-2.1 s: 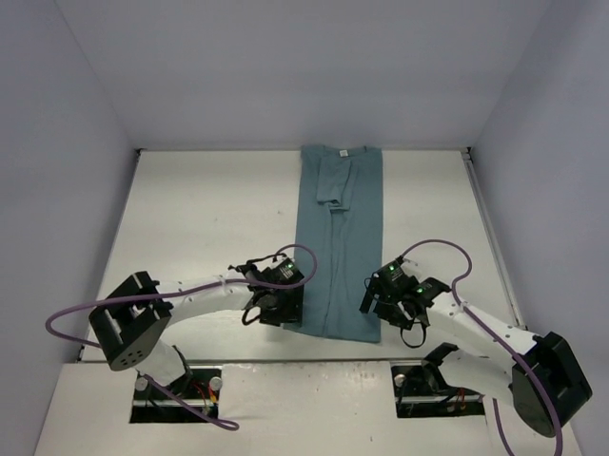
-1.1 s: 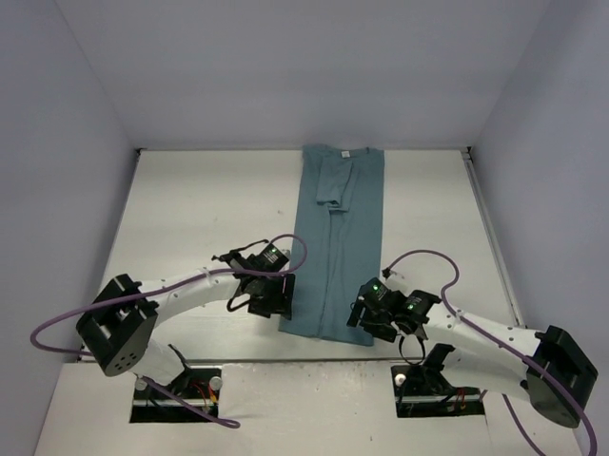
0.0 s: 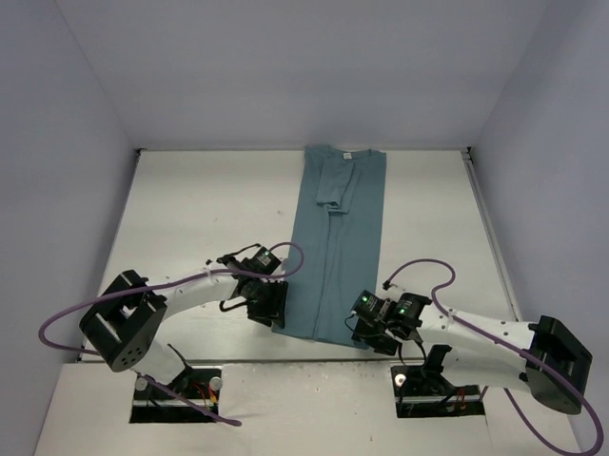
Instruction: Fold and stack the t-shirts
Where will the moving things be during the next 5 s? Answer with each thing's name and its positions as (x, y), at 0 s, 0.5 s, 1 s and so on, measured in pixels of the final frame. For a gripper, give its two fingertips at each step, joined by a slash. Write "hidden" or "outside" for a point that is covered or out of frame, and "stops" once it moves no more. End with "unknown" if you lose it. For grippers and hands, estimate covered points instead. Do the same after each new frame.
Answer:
blue t-shirt: (334, 248) (334, 248) (334, 248) (334, 248) (331, 249) (330, 243) (333, 229) (335, 223) (336, 219) stops
robot's left gripper: (271, 324)/(283, 324) (262, 327)/(279, 328) (263, 325)/(276, 326) (277, 329)/(280, 329) (269, 335)/(272, 335) (268, 319)/(271, 319) (279, 260)/(282, 259) (292, 237)/(294, 236) (294, 234)/(296, 233) (296, 228)/(298, 228) (290, 207)/(311, 201)
robot's right gripper: (356, 341)/(375, 349) (359, 343)/(374, 349) (360, 343)/(372, 348) (359, 342)/(363, 344) (352, 349)/(355, 350) (345, 336)/(349, 337) (366, 273)/(370, 274) (375, 248)/(379, 249) (374, 238)/(377, 239) (375, 230)/(380, 230) (376, 200)/(393, 202)

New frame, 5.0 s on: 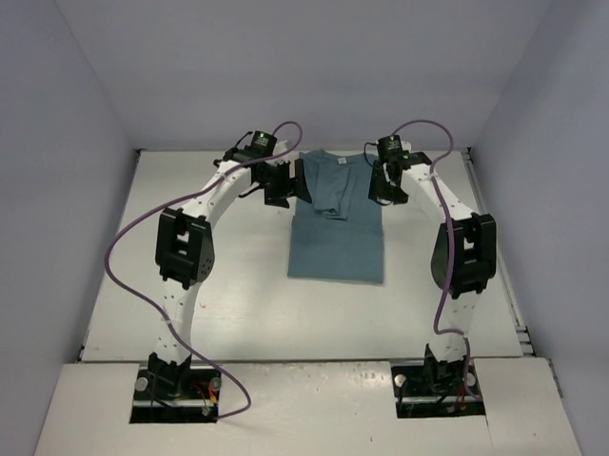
blue t-shirt: (338, 218) (338, 218) (338, 218) (338, 218) (338, 218) (338, 218) (338, 218) (338, 218) (335, 225) (330, 234) (317, 251)
robot's left gripper: (290, 207)/(311, 201) (264, 263)/(291, 255) (276, 275)/(302, 267) (284, 272)/(302, 265) (289, 272)/(302, 267) (291, 273)/(301, 269) (289, 275)/(306, 268) (287, 278)/(304, 272) (294, 278)/(297, 277) (278, 296)/(281, 295) (264, 312)/(266, 311)
robot's right gripper: (376, 200)/(393, 202) (377, 257)/(404, 265) (370, 272)/(393, 284) (367, 272)/(384, 282) (366, 271)/(380, 281) (370, 276)/(377, 281) (371, 277)/(376, 281) (371, 277)/(376, 281) (372, 278)/(375, 281) (369, 289)/(373, 291) (361, 300)/(365, 301)

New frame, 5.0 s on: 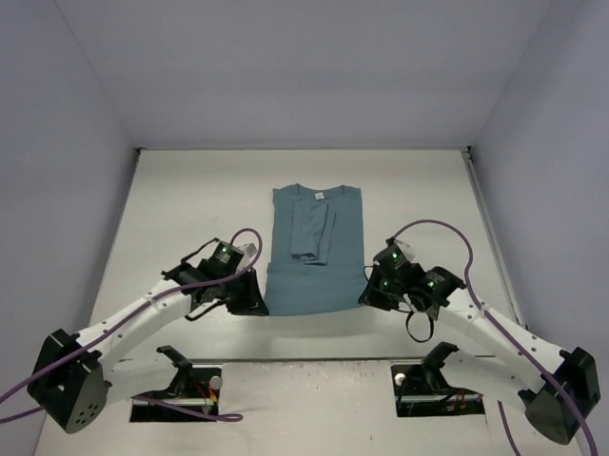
blue t-shirt: (317, 253) (318, 233) (315, 226) (320, 223) (320, 212) (320, 208) (318, 211) (314, 223) (309, 245) (305, 262) (305, 262)
robot's left gripper: (264, 312)/(266, 311) (269, 250)/(271, 249) (274, 209)/(277, 208) (282, 203)/(284, 202) (279, 191)/(286, 187) (253, 176)/(268, 167) (277, 220)/(295, 215) (252, 259)/(273, 255) (225, 232)/(254, 227) (198, 197)/(228, 194) (276, 245)/(284, 243)
robot's right gripper: (361, 300)/(365, 301) (359, 240)/(363, 241) (350, 209)/(354, 210) (358, 206)/(362, 207) (346, 176)/(362, 183) (354, 170)/(372, 172) (334, 222)/(351, 219) (325, 267)/(344, 266) (323, 229)/(354, 231) (375, 187)/(416, 193) (325, 228)/(341, 231)

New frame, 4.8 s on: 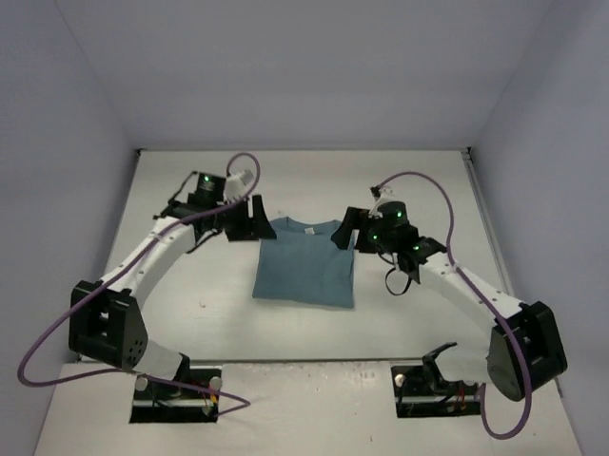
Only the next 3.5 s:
robot's left gripper: (260, 238)/(276, 236) (277, 249)/(282, 247) (269, 242)/(275, 239) (267, 238)/(277, 235) (275, 269)/(281, 265) (240, 214)/(260, 208) (154, 187)/(194, 183) (114, 226)/(160, 221)
robot's right gripper: (333, 235)/(358, 238) (334, 240)/(339, 243) (345, 237)/(348, 239) (329, 239)/(333, 240) (329, 277)/(331, 278) (338, 214)/(348, 215) (414, 185)/(457, 187) (460, 207)/(514, 212)

